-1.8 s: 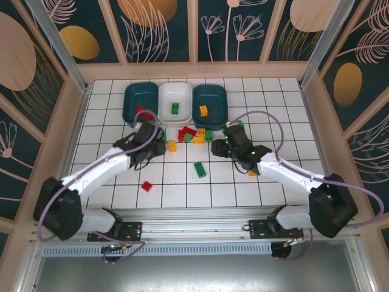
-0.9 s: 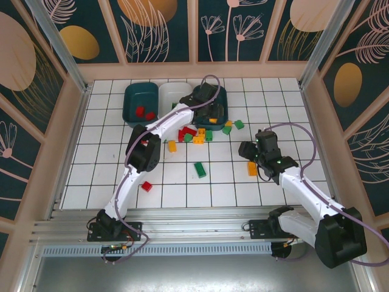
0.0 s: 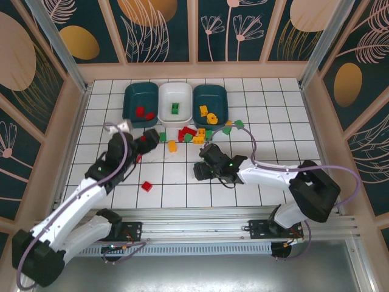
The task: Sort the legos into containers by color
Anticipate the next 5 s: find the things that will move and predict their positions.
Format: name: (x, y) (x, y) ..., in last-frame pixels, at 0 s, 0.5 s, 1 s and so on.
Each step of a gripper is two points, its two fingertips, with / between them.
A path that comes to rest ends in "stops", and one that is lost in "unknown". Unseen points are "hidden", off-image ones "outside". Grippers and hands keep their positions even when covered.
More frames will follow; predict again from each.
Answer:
robot's left gripper: (135, 139)/(154, 131) (133, 161)/(148, 150) (136, 166)/(149, 156) (138, 167)/(151, 157) (139, 165)/(153, 155) (131, 157)/(146, 146) (149, 156)/(162, 146) (176, 156)/(189, 150) (154, 147)/(168, 139) (136, 163)/(151, 152) (146, 156)/(160, 149)
robot's right gripper: (199, 171)/(212, 166) (193, 170)/(200, 167) (189, 164)/(194, 162) (180, 135)/(185, 133) (181, 105)/(185, 105) (178, 106)/(188, 104) (223, 131)/(239, 133) (245, 164)/(257, 169) (235, 141)/(239, 142) (207, 106)/(211, 107) (206, 105)/(217, 106)

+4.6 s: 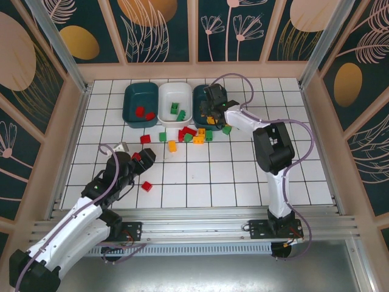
yellow lego brick: (172, 146) (172, 146) hidden hidden hidden hidden hidden hidden (208, 122) stops
robot's left gripper: (136, 163)/(151, 153) (150, 152)/(164, 146) (164, 145)/(180, 144) (166, 147)/(177, 147) (169, 144)/(174, 145) (198, 112)/(204, 112) (204, 111)/(214, 112) (182, 108)/(198, 108) (134, 152)/(152, 146) (141, 179)/(161, 174) (142, 184)/(159, 180)
robot's right gripper: (205, 107)/(212, 108) (207, 106)/(219, 107) (216, 131)/(229, 131) (230, 134)/(243, 136) (230, 134)/(243, 136) (234, 141)/(247, 143) (237, 140)/(251, 143) (234, 141)/(247, 144) (216, 139)/(229, 140) (213, 138)/(226, 139) (213, 137)/(226, 138)

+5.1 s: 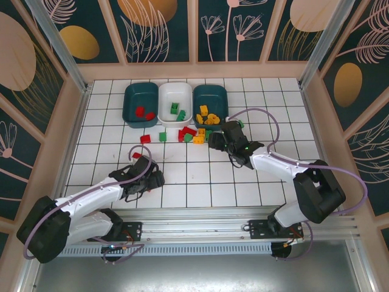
square red lego brick: (146, 186) hidden hidden hidden (148, 111) stops
robot's left gripper: (143, 183)/(159, 179) (152, 188)/(166, 185) (154, 185)/(159, 184) (151, 128)/(156, 126) (146, 105)/(150, 103) (134, 105)/(147, 100) (128, 157)/(143, 150) (139, 158)/(154, 152) (144, 161)/(158, 156) (149, 153)/(162, 147) (150, 154)/(162, 150)
robot's right gripper: (213, 137)/(226, 139) (213, 139)/(226, 140) (214, 140)/(227, 142) (215, 138)/(228, 140) (221, 136)/(234, 138) (220, 138)/(233, 140) (214, 142)/(227, 143) stops

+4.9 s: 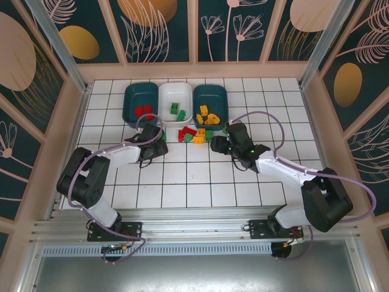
square red lego brick: hidden hidden (145, 139) (145, 139) hidden hidden hidden hidden (137, 113) stops
robot's left gripper: (150, 152)/(162, 148) (152, 152)/(158, 151) (145, 108)/(150, 106) (136, 112)/(149, 108) (133, 132)/(149, 126) (139, 142)/(153, 138) (140, 141)/(150, 138) (142, 135)/(151, 133) (142, 103)/(150, 101) (134, 107)/(150, 102) (118, 128)/(137, 117)
robot's right gripper: (215, 141)/(227, 142) (214, 141)/(227, 142) (214, 141)/(226, 142) (214, 142)/(226, 143) (209, 145)/(221, 145) (204, 147)/(217, 147) (204, 147)/(217, 147) (204, 146)/(217, 146) (204, 145)/(216, 146) (198, 145)/(210, 145) (163, 141)/(176, 139)

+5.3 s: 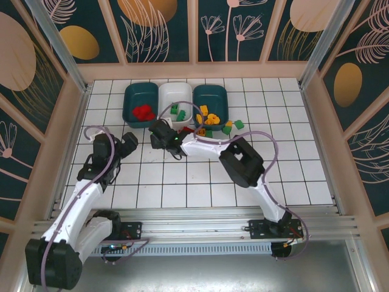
robot's left gripper: (114, 149)/(131, 137) (114, 153)/(131, 141) (118, 154)/(134, 142) (141, 166)/(153, 156) (142, 163)/(153, 153) (145, 157)/(156, 148) (149, 155)/(162, 145) (142, 160)/(155, 148) stops
robot's right gripper: (156, 139)/(169, 137) (157, 136)/(165, 135) (162, 135)/(167, 134) (176, 106)/(182, 106) (174, 106)/(184, 106) (205, 112)/(215, 112) (222, 132)/(232, 134) (196, 135)/(206, 135) (195, 131)/(205, 132) (197, 131)/(203, 131) (198, 129)/(203, 129)

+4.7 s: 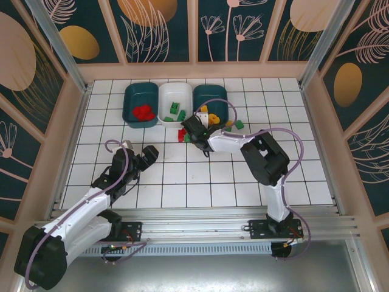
yellow lego brick: hidden (199, 144) (199, 144) (199, 144) hidden hidden hidden hidden hidden hidden (210, 111)
robot's left gripper: (140, 161)/(154, 150) (147, 164)/(161, 153) (168, 158)/(182, 152) (162, 155)/(178, 150) (150, 150)/(167, 144) (148, 154)/(165, 149) (147, 156)/(165, 150) (147, 157)/(164, 150) (146, 157)/(164, 151) (152, 163)/(169, 157) (154, 160)/(172, 154)
robot's right gripper: (198, 132)/(203, 132) (201, 121)/(207, 122) (212, 101)/(218, 102) (210, 102)/(220, 103) (200, 126)/(212, 123) (191, 143)/(202, 138) (187, 152)/(197, 146) (188, 149)/(198, 143) (192, 145)/(195, 143) (213, 100)/(217, 99) (210, 104)/(220, 104)

